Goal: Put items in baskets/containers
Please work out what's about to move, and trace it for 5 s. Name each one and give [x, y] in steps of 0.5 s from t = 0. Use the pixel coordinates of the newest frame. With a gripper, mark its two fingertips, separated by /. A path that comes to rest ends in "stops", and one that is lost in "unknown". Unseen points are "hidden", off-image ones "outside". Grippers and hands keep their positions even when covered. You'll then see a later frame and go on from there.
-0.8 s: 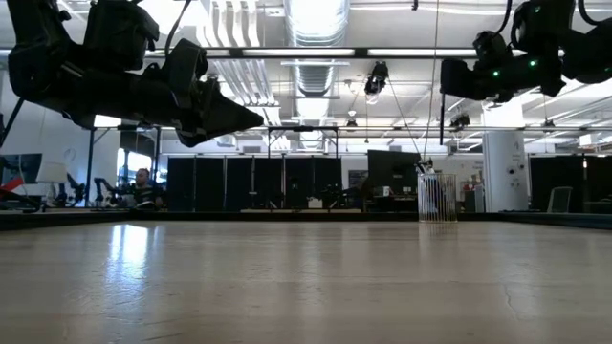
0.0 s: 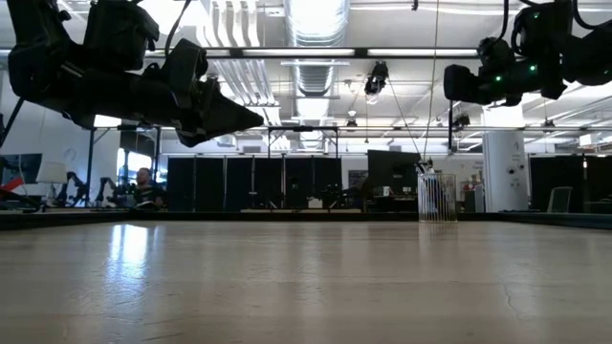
black pen: [450, 122] [447, 117] [433, 151] [440, 164] [443, 179] [440, 187] stops
robot's left gripper: [261, 121]/[261, 121] [261, 121]/[261, 121] [261, 121]/[261, 121] [261, 122]/[261, 122] [260, 124]/[260, 124] [259, 125]/[259, 125] [235, 116]/[235, 116] [197, 102]/[197, 102] [183, 97]/[183, 97] [171, 94]/[171, 94] [164, 99]/[164, 99]
robot's right gripper: [449, 96]/[449, 96] [447, 93]/[447, 93] [431, 126]/[431, 126] [437, 136]/[437, 136] [432, 159]/[433, 160] [434, 162]/[442, 163] [424, 131]/[424, 131] [434, 94]/[434, 95] [471, 73]/[471, 73] [473, 77]/[473, 77] [470, 86]/[470, 86]

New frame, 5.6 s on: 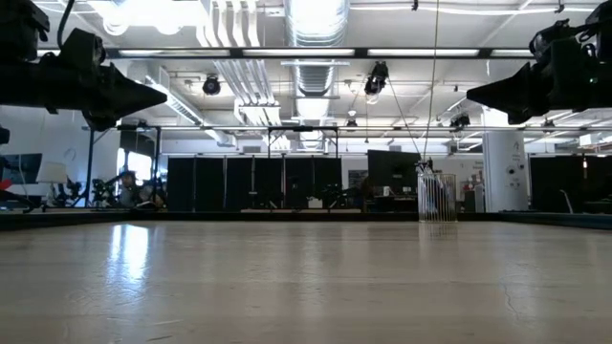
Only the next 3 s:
robot's right gripper: [468, 95]/[468, 95] [467, 94]/[467, 94] [465, 110]/[465, 110] stops

